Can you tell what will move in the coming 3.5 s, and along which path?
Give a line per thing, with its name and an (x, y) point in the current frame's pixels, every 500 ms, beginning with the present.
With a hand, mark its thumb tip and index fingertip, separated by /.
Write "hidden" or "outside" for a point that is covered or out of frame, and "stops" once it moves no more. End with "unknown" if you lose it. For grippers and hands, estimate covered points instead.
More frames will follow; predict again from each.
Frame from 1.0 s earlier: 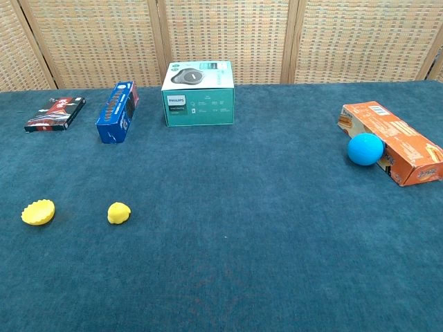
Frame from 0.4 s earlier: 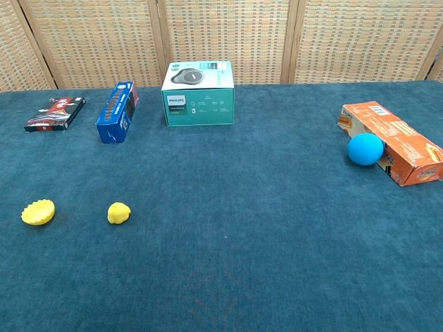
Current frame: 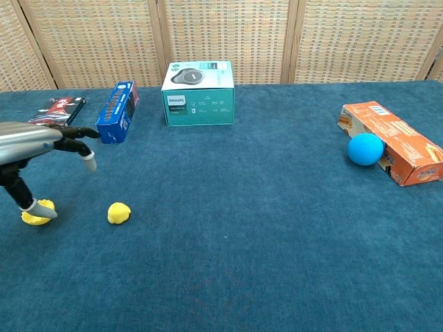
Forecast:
small yellow toy chick: (118, 213) (118, 213) (119, 211) (108, 199) (45, 181) (22, 201) (34, 205) (39, 210)
five-fingered robot hand: (55, 215)/(93, 170) (96, 220)/(118, 193) (109, 220)/(122, 200) (98, 208)/(109, 188) (35, 192)/(46, 171) (12, 212)/(25, 191) (21, 213)/(44, 178) (21, 212)/(60, 156)

